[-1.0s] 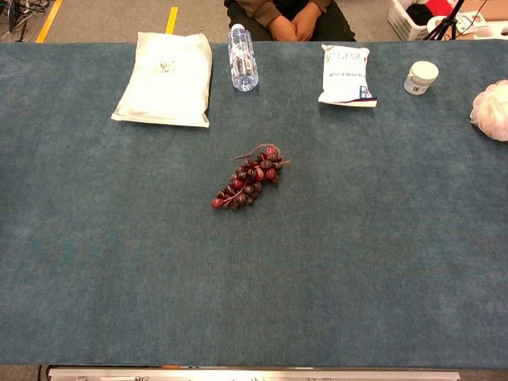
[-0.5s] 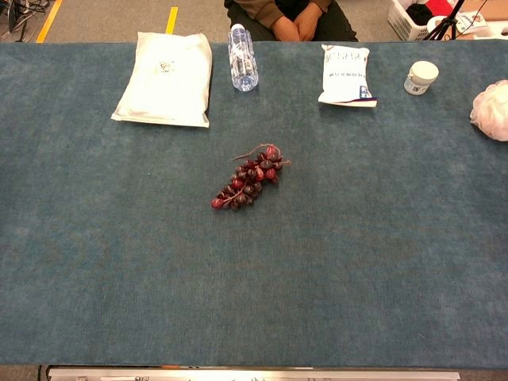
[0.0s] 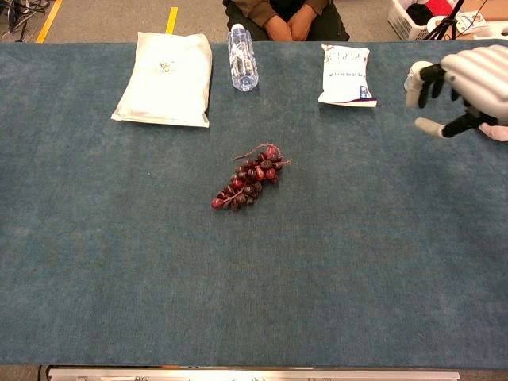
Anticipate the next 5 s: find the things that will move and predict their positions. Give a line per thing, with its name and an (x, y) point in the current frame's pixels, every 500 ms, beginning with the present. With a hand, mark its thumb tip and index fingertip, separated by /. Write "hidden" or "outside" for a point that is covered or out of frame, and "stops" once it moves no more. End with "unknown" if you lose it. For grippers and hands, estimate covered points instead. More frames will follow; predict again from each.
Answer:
bunch of dark red grapes: (249, 179) (249, 179) (249, 179) (247, 180) (247, 181) (247, 181) (245, 181) (245, 182) (243, 183) (239, 184) (238, 186)
five-fingered robot hand: (417, 122)/(410, 105) (328, 130)/(319, 117) (276, 147)/(267, 137) (267, 151)/(260, 148) (271, 153)/(262, 144) (278, 161)/(269, 152) (277, 167)/(268, 158) (276, 166)/(268, 159) (274, 169)/(265, 161) (267, 168)/(260, 161) (269, 169)/(264, 162)
human hand on the left: (290, 30)/(289, 43) (279, 31)/(278, 44) (282, 31)/(280, 44) (281, 31)/(280, 44) (282, 31)/(280, 44) (282, 31)/(280, 44) (283, 31)/(281, 44) outside outside outside outside
human hand on the right: (288, 25)/(294, 41) (279, 26)/(283, 40) (280, 26)/(285, 40) (280, 26)/(284, 40) (280, 26)/(285, 40) (280, 26)/(285, 40) (281, 25)/(286, 40) (251, 9)/(255, 18) (235, 4)/(239, 12) (230, 5)/(234, 13) (229, 6)/(233, 14)

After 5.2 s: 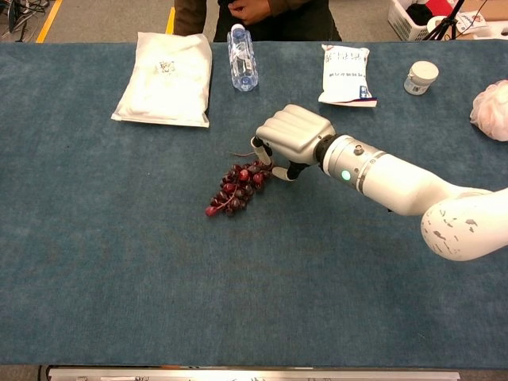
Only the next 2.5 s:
five-fingered robot hand: (273, 171)/(268, 164) (264, 171)/(259, 164) (267, 169)/(261, 161) (270, 163)/(263, 155) (395, 108)/(392, 93) outside

